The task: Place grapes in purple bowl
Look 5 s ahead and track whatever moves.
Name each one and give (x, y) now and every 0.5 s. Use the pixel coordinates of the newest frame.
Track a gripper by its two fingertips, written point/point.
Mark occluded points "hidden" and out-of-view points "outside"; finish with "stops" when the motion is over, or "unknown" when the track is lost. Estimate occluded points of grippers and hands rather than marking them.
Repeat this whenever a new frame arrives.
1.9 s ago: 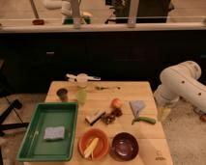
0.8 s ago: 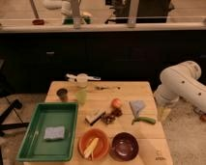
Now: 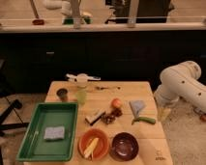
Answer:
robot's right gripper: (159, 120)/(153, 96) (159, 120)/(153, 96) (155, 119)/(148, 97) (141, 119)/(131, 99) (134, 119)/(122, 99) (134, 119)/(122, 99) (126, 122)/(110, 105) (120, 127)/(103, 111) (116, 127)/(103, 110) (116, 126)/(104, 109) (117, 125)/(105, 109)

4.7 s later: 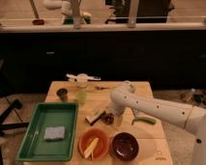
bunch of dark red grapes: (112, 117) (112, 117) (112, 117) (111, 117) (112, 117) (112, 118) (112, 115) (114, 118) (116, 122) (126, 132) (125, 141)
robot's right gripper: (116, 125)/(105, 108) (117, 125)/(105, 109) (117, 126)/(107, 109) (116, 126)/(106, 110) (113, 122)/(109, 116) (112, 118)/(111, 117) (113, 115)/(113, 114) (113, 114)/(112, 113) (118, 120)/(117, 119) (129, 127)/(127, 126) (129, 136)/(128, 135)

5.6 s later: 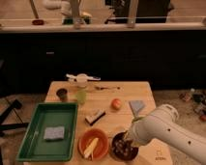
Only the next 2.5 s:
robot's right gripper: (128, 142)/(125, 140) (127, 142)/(125, 140) (127, 142)/(125, 140) (127, 141)/(125, 140) (133, 147)/(119, 135) (137, 150)/(116, 132)

